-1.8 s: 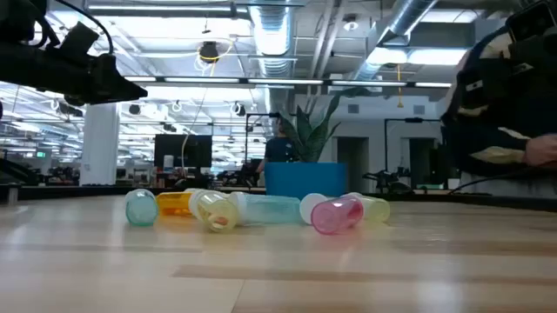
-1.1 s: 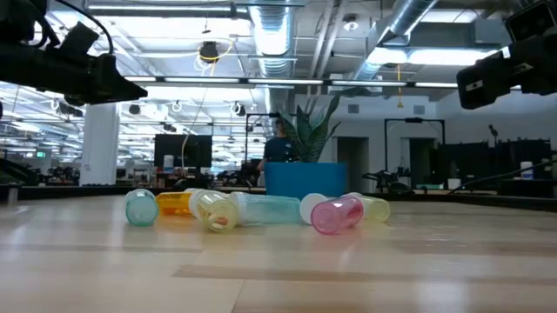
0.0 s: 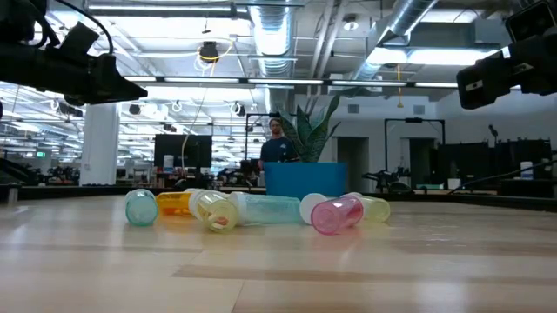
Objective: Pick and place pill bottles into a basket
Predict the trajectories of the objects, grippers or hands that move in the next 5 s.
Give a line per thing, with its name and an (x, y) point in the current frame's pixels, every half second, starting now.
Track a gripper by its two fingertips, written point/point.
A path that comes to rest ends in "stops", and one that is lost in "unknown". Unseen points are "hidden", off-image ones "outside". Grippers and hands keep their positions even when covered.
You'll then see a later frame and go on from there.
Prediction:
robot's right gripper: (507, 50)/(476, 64) (507, 50)/(476, 64) (491, 53)/(464, 67) (449, 49)/(435, 63) outside/(439, 9) (411, 47)/(407, 63) (411, 96)/(404, 116) (423, 162)/(411, 170) (431, 210)/(418, 211) (427, 228)/(414, 224) (424, 206)/(411, 207)

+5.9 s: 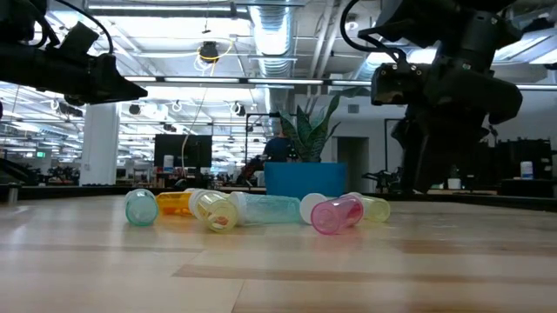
robot's right gripper: (419, 191)/(404, 192) (398, 180)/(385, 183) (382, 168)/(367, 172) (374, 169)/(358, 169) (390, 168)/(360, 171) (384, 161)/(353, 166) (393, 185)/(358, 185) (381, 213)/(344, 204) (384, 214)/(346, 206) (383, 215)/(350, 208) (382, 215)/(353, 209)

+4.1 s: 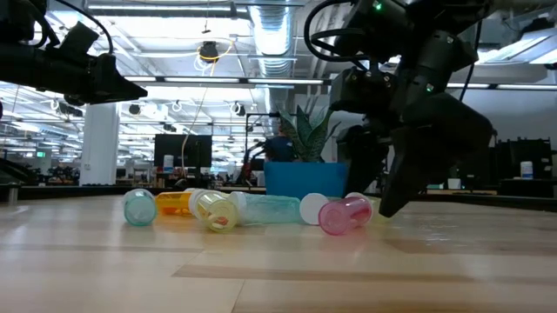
yellow pill bottle with white cap: (367, 208) (368, 208) (366, 204) (347, 172) (318, 132) (314, 130) hidden hidden hidden hidden hidden
robot's right gripper: (384, 215)/(347, 206) (382, 215)/(351, 208) (382, 215)/(353, 208) (357, 181)/(335, 177) (313, 129)/(305, 130) (314, 141)/(310, 141) (322, 184)/(316, 181) stops

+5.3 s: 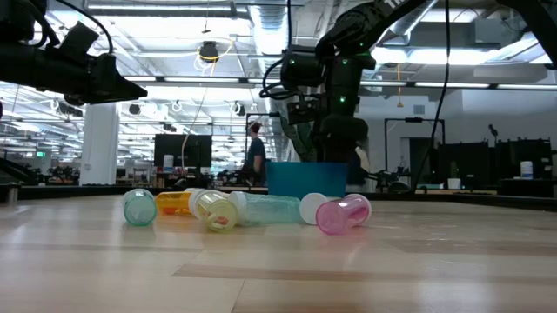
robot's left gripper: (139, 97)/(147, 96) (139, 97)/(147, 96) (139, 97)/(147, 96) (139, 97)/(147, 96) (139, 97)/(147, 96) (139, 97)/(147, 96) (142, 93)/(148, 91) (138, 77)/(134, 70) (126, 65)/(116, 56) stops
robot's right gripper: (325, 185)/(318, 181) (323, 184)/(316, 180) (320, 184)/(314, 179) stops

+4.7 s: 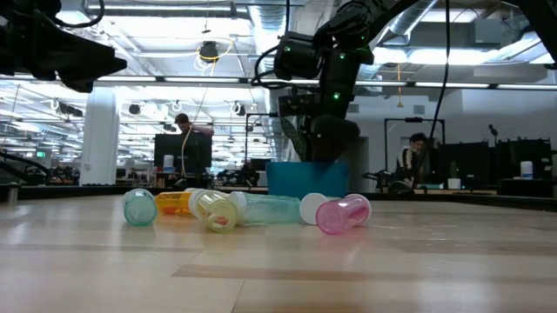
robot's right gripper: (312, 182)/(306, 175) (317, 183)/(312, 179) (315, 181)/(310, 180) (315, 180)/(308, 180) (319, 126)/(315, 141) (327, 69)/(326, 111) (299, 77)/(324, 106) (273, 57)/(313, 111) (259, 59)/(324, 141) (255, 72)/(336, 145) (317, 137)/(363, 162)

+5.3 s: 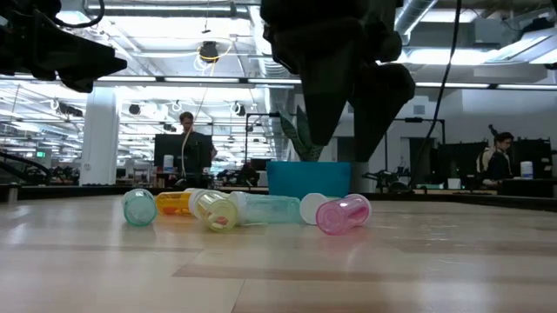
robot's right gripper: (324, 145)/(362, 162) (322, 163)/(359, 175) (325, 175)/(359, 182) (323, 175)/(358, 182) (323, 175)/(358, 183) (325, 175)/(360, 183) (321, 205)/(358, 205) (331, 232)/(365, 225) (322, 230)/(359, 224) (321, 228)/(354, 224) (323, 228)/(352, 224)

